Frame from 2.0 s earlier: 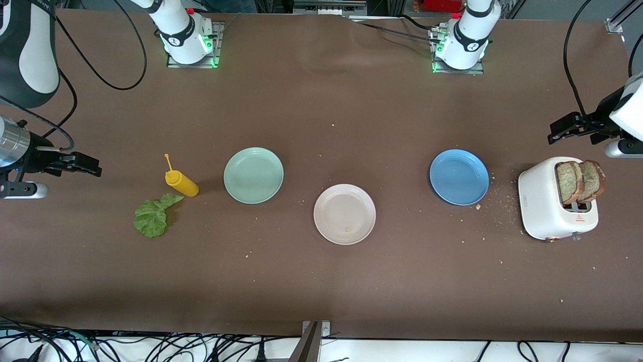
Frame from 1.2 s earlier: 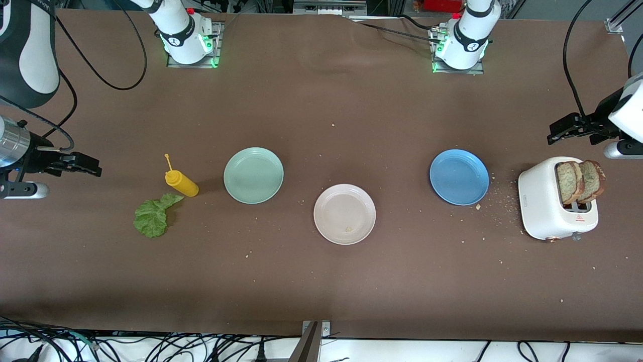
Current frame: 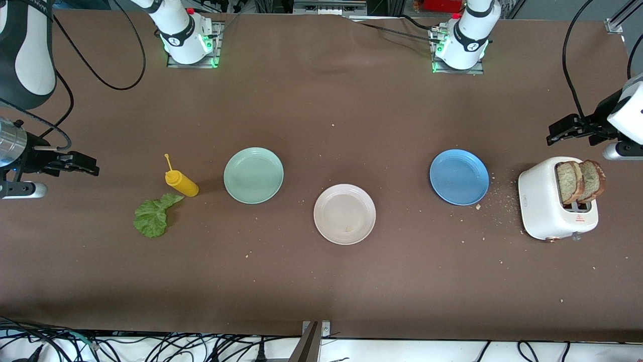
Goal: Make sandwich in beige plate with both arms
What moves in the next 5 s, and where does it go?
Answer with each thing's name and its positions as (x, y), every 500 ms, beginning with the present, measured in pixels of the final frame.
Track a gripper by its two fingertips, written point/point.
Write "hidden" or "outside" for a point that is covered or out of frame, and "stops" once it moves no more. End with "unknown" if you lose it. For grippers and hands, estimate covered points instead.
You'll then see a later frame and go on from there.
robot's left gripper: (549, 141)/(589, 141) (549, 142)/(588, 142) (548, 142)/(588, 142) (548, 142)/(587, 142) (547, 142)/(586, 142) (547, 142)/(586, 142) (547, 142)/(586, 143) (546, 142)/(585, 143) (546, 142)/(585, 143) (552, 150)/(591, 150) (559, 170)/(595, 171)

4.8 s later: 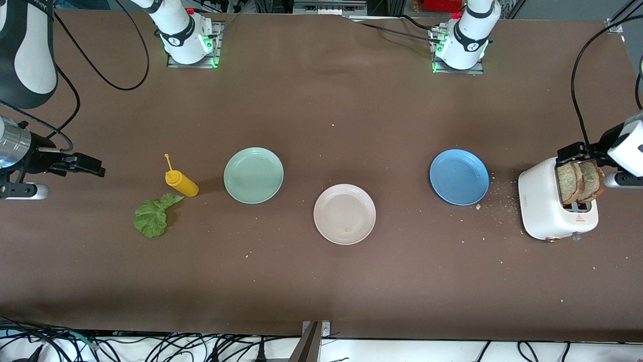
bread slice: (570, 182) (570, 182) (570, 182) (570, 182) (572, 182) (515, 181) (457, 180) (402, 180) (380, 190) (358, 201) (342, 211)
robot's left gripper: (558, 162)/(596, 163) (563, 176)/(597, 178) (557, 179)/(589, 180) (555, 180)/(577, 181) (586, 179)/(591, 179) (574, 171)/(577, 172) (468, 174)/(470, 175) (411, 181)/(412, 181) (370, 198)/(372, 198) (354, 203)/(356, 203) (348, 209)/(353, 209)
robot's right gripper: (67, 173)/(101, 173) (68, 173)/(103, 173) (67, 176)/(102, 169) (84, 181)/(111, 167) (110, 182)/(133, 166) (135, 182)/(152, 161) (151, 185)/(165, 162) (162, 192)/(175, 169) (175, 201)/(186, 177) (181, 202)/(192, 178) (190, 199)/(196, 185)

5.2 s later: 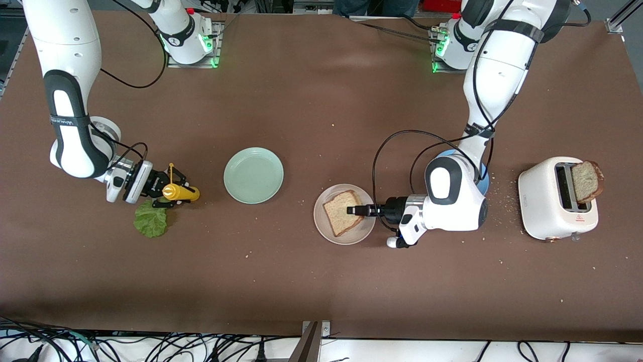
yellow mustard bottle: (180, 191) (182, 199) (188, 209) (214, 208) (242, 207) (259, 204) (279, 201) (284, 202) (263, 209) (233, 218) (203, 227)
robot's left gripper: (347, 209)/(356, 209) (351, 213)/(367, 213) (392, 221)/(410, 220) (488, 213)/(512, 212) (523, 198)/(555, 198) (541, 176)/(580, 177) (534, 161)/(574, 161) (533, 149)/(572, 149) (537, 144)/(578, 144) (545, 144)/(582, 143) (545, 144)/(582, 143)
robot's right gripper: (191, 201)/(195, 191) (194, 204)/(195, 200) (195, 212)/(197, 209) (204, 214)/(206, 211) (222, 211)/(224, 208) (249, 209)/(250, 206) (269, 208)/(269, 205) (274, 209)/(274, 207) (274, 213)/(274, 210) (242, 225)/(244, 222) (194, 221)/(196, 218)

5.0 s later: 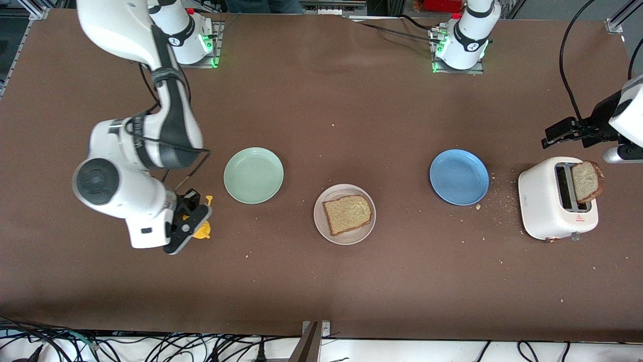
yellow mustard bottle: (201, 227) (165, 207) (169, 180) (177, 170) (179, 171) (179, 172) (173, 170) (167, 168) stops
robot's right gripper: (190, 220)/(193, 217) (170, 202)/(172, 199) (184, 181)/(185, 177) (188, 174)/(188, 171) (192, 176)/(193, 173) (189, 183)/(192, 168) (167, 188)/(174, 163) stops

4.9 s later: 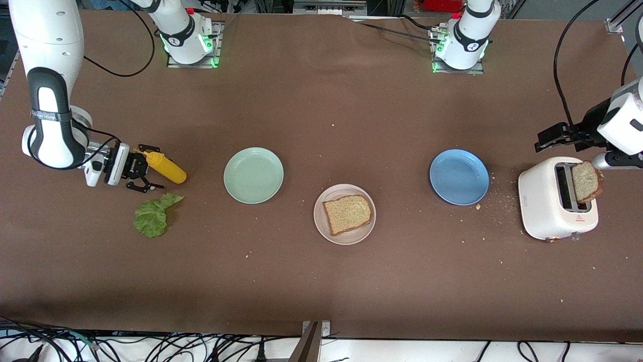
robot's right gripper: (164, 185)/(171, 161) (169, 186)/(176, 162) (169, 187)/(175, 163) (147, 190)/(155, 165) (115, 197)/(124, 170) (90, 209)/(107, 185) (78, 208)/(107, 197) (70, 202)/(104, 200) (94, 211)/(124, 211) (122, 220)/(150, 221) (141, 219)/(166, 221)

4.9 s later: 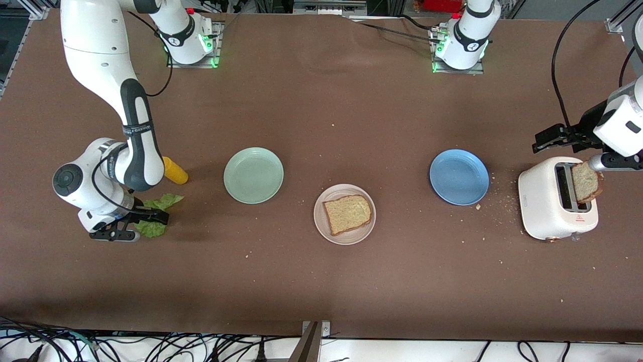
green lettuce leaf: (155, 215) (154, 214) (152, 216) (177, 219) (203, 221) (272, 221) (318, 216) (334, 195) (339, 188) stops
robot's right gripper: (139, 220)/(164, 222) (148, 216)/(163, 218) (153, 219)/(157, 219) (150, 229)/(151, 229) (191, 228)/(192, 228) (270, 223)/(271, 224) (315, 219)/(316, 219) (329, 193)/(330, 194) (333, 186)/(334, 186) (335, 195)/(336, 196) (333, 193)/(340, 198)

